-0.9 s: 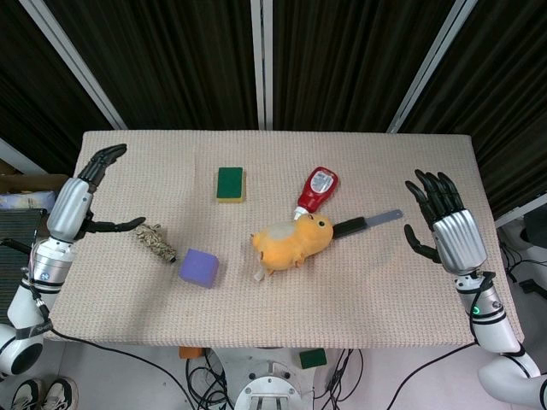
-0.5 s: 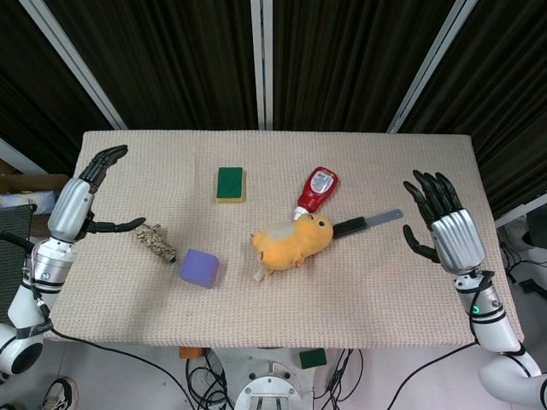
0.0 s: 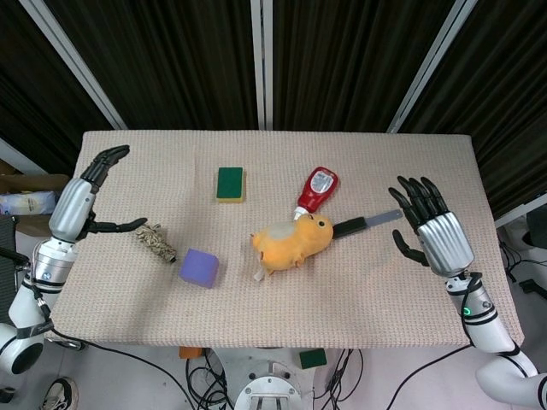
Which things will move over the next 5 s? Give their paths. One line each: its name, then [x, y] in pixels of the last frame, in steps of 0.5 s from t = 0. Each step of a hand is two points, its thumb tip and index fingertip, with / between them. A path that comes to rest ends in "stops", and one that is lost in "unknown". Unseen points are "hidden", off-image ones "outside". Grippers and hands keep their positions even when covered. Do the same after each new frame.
right robot hand: [395, 231]/[390, 189] [367, 245]/[350, 206] [324, 272]/[298, 241] [318, 275]/[297, 254] [313, 276]/[292, 256] [309, 276]/[289, 258] [308, 275]/[287, 258] [312, 273]/[291, 255] [313, 273]/[291, 255] [311, 271]/[291, 253] [318, 269]/[298, 247]

